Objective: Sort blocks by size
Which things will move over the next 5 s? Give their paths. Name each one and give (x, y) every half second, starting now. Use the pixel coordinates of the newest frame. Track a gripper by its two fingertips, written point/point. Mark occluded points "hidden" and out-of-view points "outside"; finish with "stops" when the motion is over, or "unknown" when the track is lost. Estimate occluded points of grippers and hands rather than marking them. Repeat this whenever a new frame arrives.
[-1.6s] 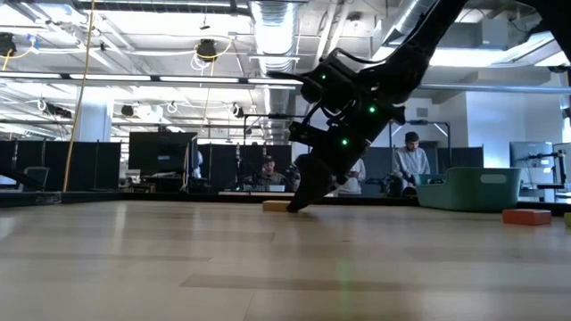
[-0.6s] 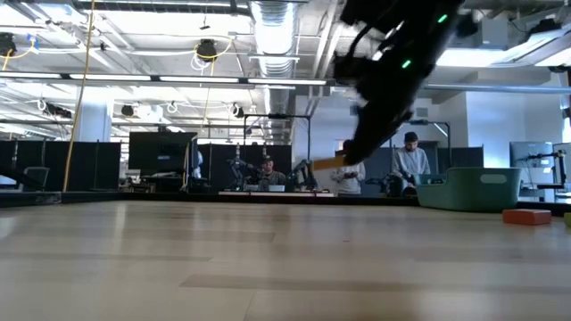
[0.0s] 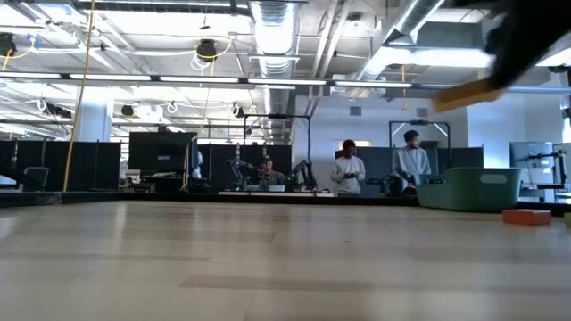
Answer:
robot's right gripper: (488, 91)/(480, 101) outside outside outside outside outside outside outside outside outside outside

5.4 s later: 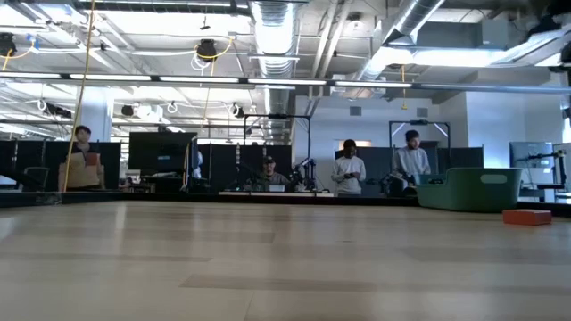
robot's right gripper: outside outside outside outside outside outside (564, 113)/(523, 115) (567, 167)/(524, 156) (545, 178)/(512, 167) (521, 184)/(495, 177) (505, 187)/(486, 181)

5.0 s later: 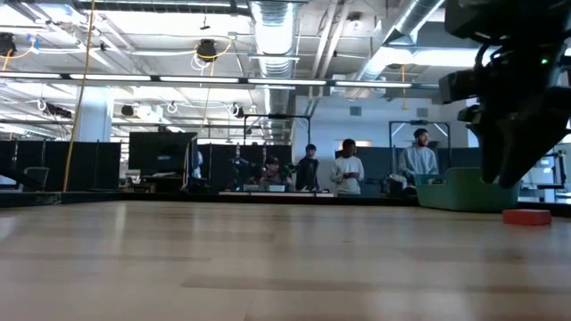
red rectangular block: (526, 217) (526, 217) (526, 217) (510, 216) (505, 215) (505, 215) (505, 215) (505, 215) (504, 215) (499, 215) (484, 216)
robot's right gripper: (505, 187)/(486, 181) (509, 194)/(489, 188) (522, 217)/(499, 206) (520, 222)/(497, 210) (517, 222)/(495, 211) (528, 222)/(506, 211) (548, 222)/(525, 210) (535, 219)/(518, 205) (515, 218)/(503, 206) (499, 217)/(490, 207) (480, 215)/(473, 207)

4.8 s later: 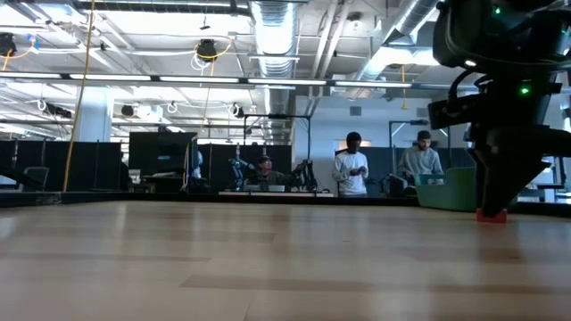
red rectangular block: (492, 216) (473, 216) (473, 216) (473, 216) (473, 216) (473, 216) (473, 216) (474, 216) hidden hidden hidden
robot's right gripper: (489, 217)/(482, 207) (460, 209)/(454, 206) (439, 195)/(430, 195) (477, 172)/(459, 167) (503, 185)/(470, 174) (476, 189)/(446, 179) (487, 218)/(453, 206) (490, 231)/(457, 219) (476, 209)/(455, 202) (549, 93)/(517, 103) outside

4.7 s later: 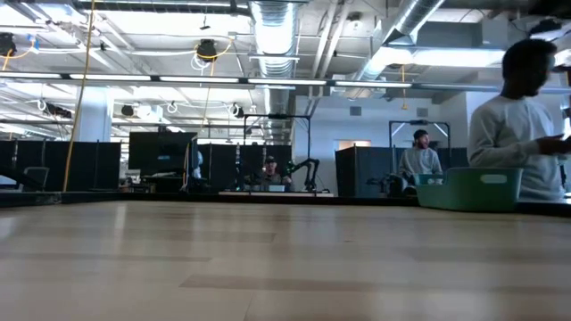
robot's left gripper: outside outside outside outside outside outside outside (98, 52)/outside (191, 71)/(183, 73) (164, 45)/(160, 39) (149, 62)/(141, 47)
robot's right gripper: outside outside outside outside outside (550, 81)/(518, 97) (513, 82)/(487, 96) (483, 2)/(454, 25) outside outside (519, 35)/(505, 53)

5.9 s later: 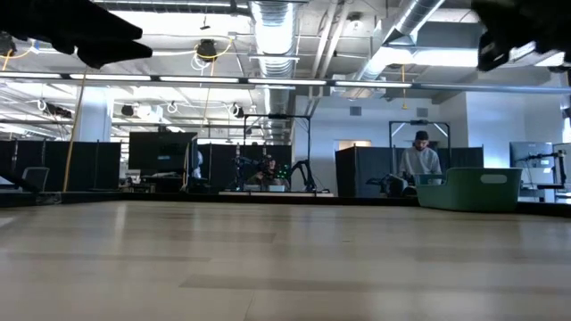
robot's left gripper: (152, 49)/(144, 32) (144, 65)/(135, 46) (138, 71)/(128, 54) (136, 68)/(123, 50) (137, 73)/(126, 55) stops
robot's right gripper: outside (455, 38)/(440, 53) (450, 58)/(441, 71) (446, 84)/(438, 97) stops

